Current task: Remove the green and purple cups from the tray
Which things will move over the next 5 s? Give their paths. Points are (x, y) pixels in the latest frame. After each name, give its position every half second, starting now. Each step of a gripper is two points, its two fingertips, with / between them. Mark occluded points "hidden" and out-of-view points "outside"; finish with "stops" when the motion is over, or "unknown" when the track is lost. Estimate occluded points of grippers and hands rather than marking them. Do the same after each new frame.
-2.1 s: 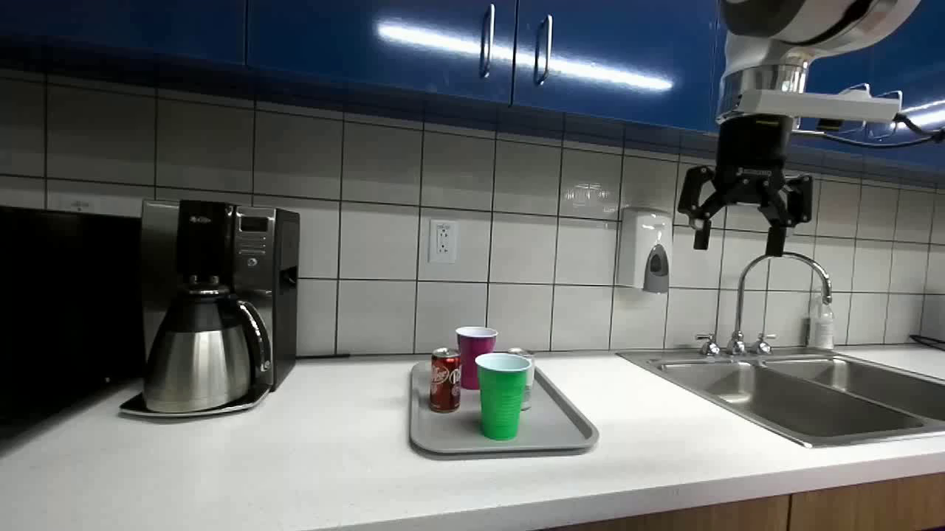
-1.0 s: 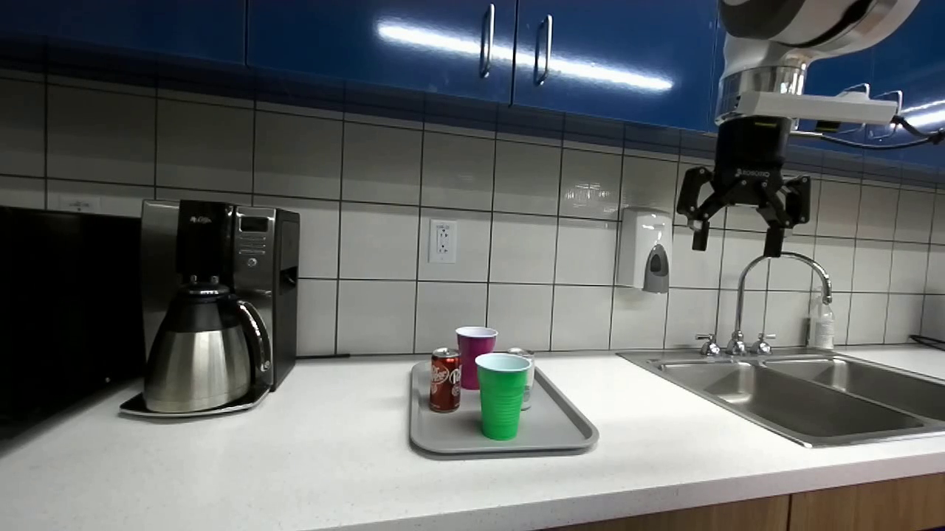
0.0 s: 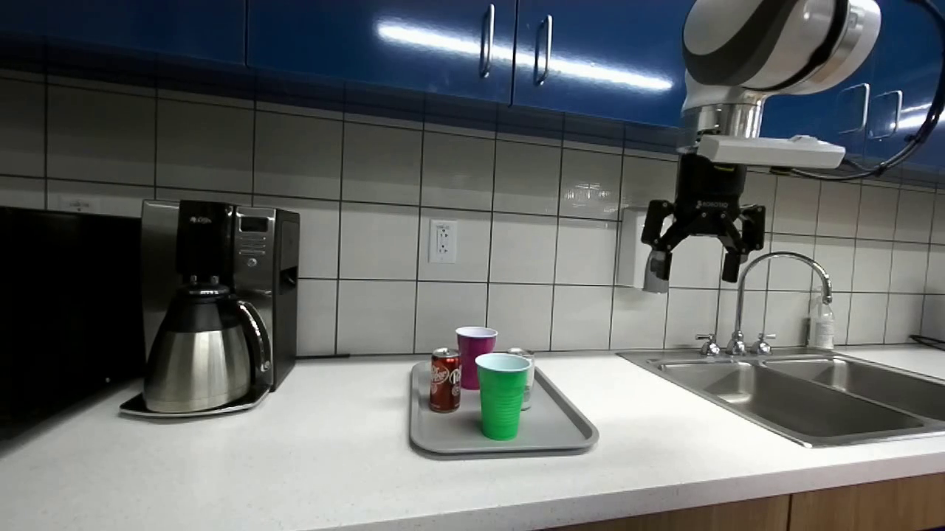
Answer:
gripper: (725, 280)/(666, 279) (696, 292)/(637, 292) (668, 309)/(609, 307) (642, 324)/(582, 321) (619, 334)/(561, 332) (597, 338)/(542, 334) (571, 343)/(518, 337) (563, 360)/(509, 356) (563, 374)/(509, 371) (560, 384)/(516, 381) (541, 388)/(528, 387)

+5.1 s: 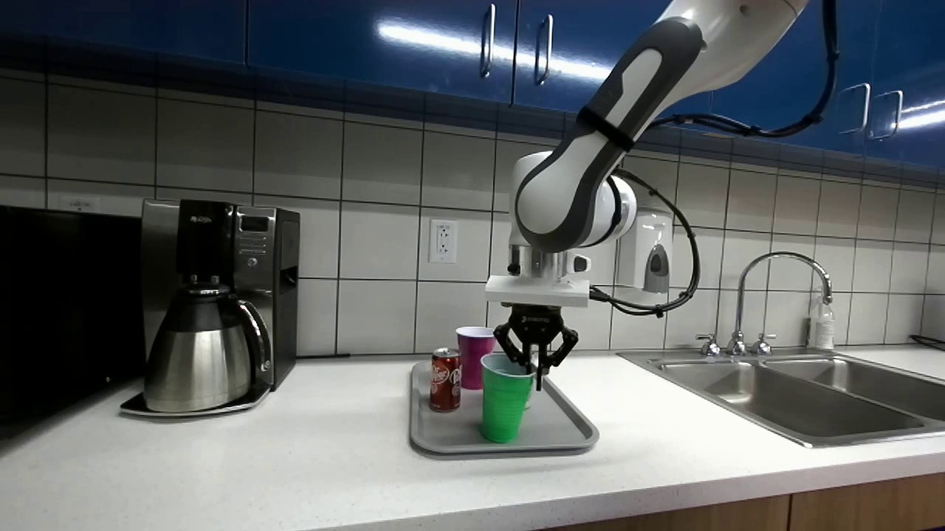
green plastic cup: (505, 397) (503, 390) (507, 371) (523, 360) (551, 357) (584, 362) (616, 370) (639, 384) (660, 399) (670, 415) (678, 416)
gripper: (538, 388)/(530, 387) (530, 376)/(527, 376) (532, 357)/(529, 357) (550, 344)/(547, 344) (579, 345)/(576, 345) (614, 349)/(611, 348) (646, 357)/(643, 356) (672, 368)/(669, 368) (690, 385)/(687, 385) (701, 397)/(690, 395) (723, 398)/(675, 390)

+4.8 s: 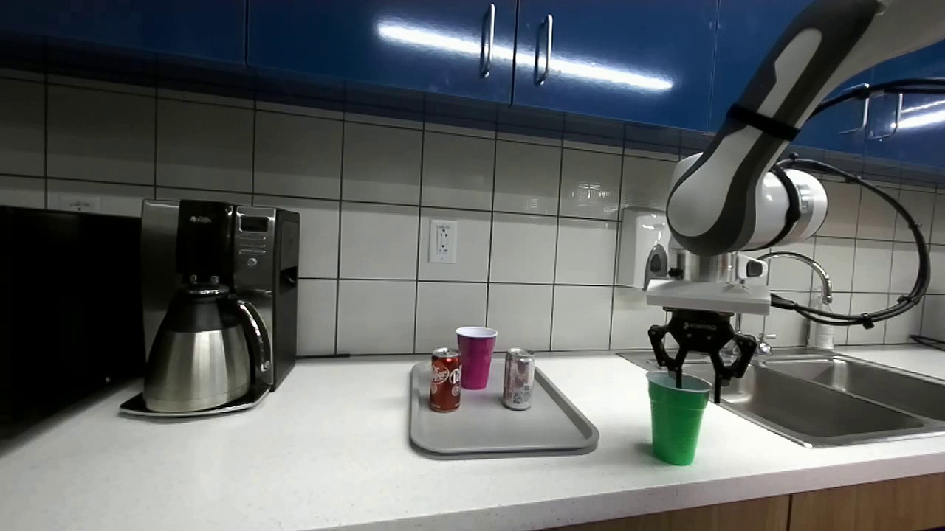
gripper: (714, 399)/(681, 394) (731, 394)/(667, 384) (728, 381)/(664, 371) (719, 347)/(658, 337) (700, 324)/(641, 314) (667, 308)/(612, 298) (651, 306)/(597, 297) (652, 305)/(598, 297) (653, 304)/(600, 297) (644, 314)/(593, 306) (629, 323)/(582, 313)

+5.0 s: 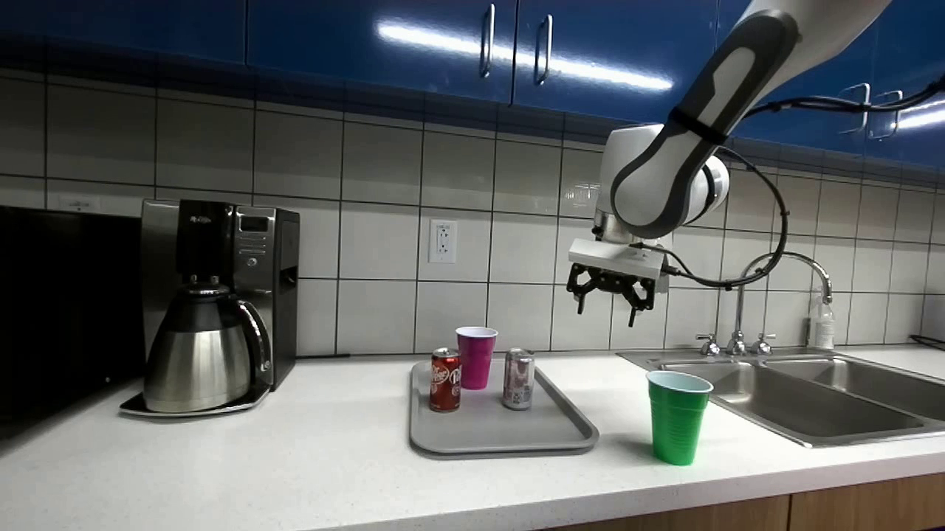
gripper: (629, 323)/(582, 313) (606, 332)/(561, 322) (593, 326)/(550, 317) (582, 318)/(540, 311) (568, 321)/(527, 314) (549, 330)/(511, 324) (535, 333)/(498, 328) (523, 333)/(487, 327) (517, 340)/(480, 335) (517, 351)/(480, 346) (505, 355)/(486, 353)

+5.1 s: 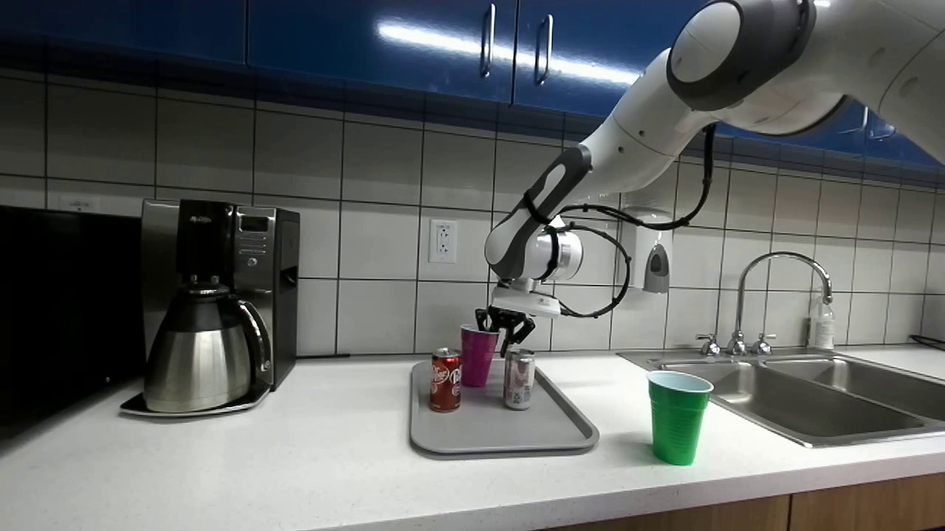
purple plastic cup: (477, 355) (482, 348) (486, 341) (494, 333) (511, 326) (531, 327) (551, 329) (565, 338) (579, 347) (589, 356) (591, 358)
gripper: (502, 355)/(488, 354) (495, 352)/(494, 352) (498, 346)/(497, 346) (507, 332)/(506, 332) (524, 325)/(523, 325) (545, 326)/(543, 326) (567, 327)/(566, 327) (583, 338)/(582, 338) (596, 348)/(595, 347) (603, 354)/(602, 353) (616, 355)/(597, 353)

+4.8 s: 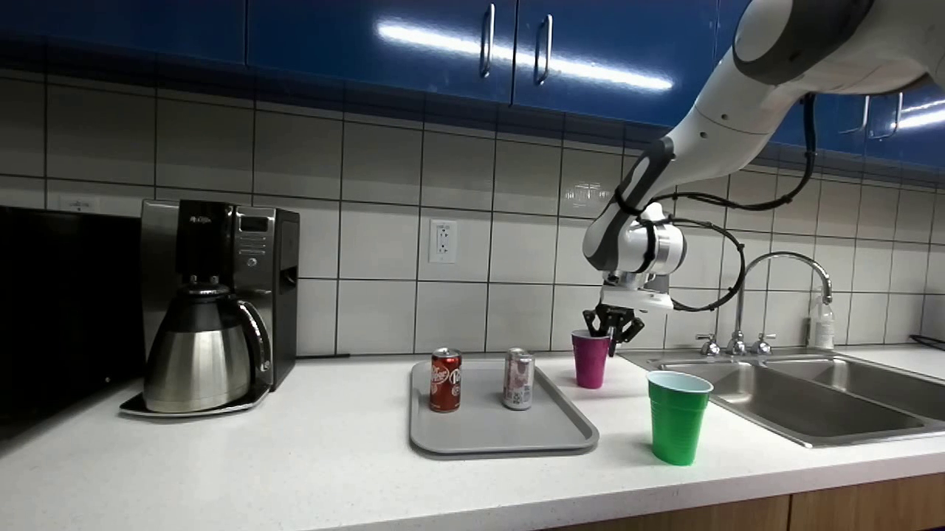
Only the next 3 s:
gripper: (610, 355)/(600, 354) (624, 353)/(593, 349) (630, 338)/(593, 334) (630, 325)/(595, 321) (626, 308)/(591, 304) (619, 292)/(583, 288) (606, 283)/(570, 278)

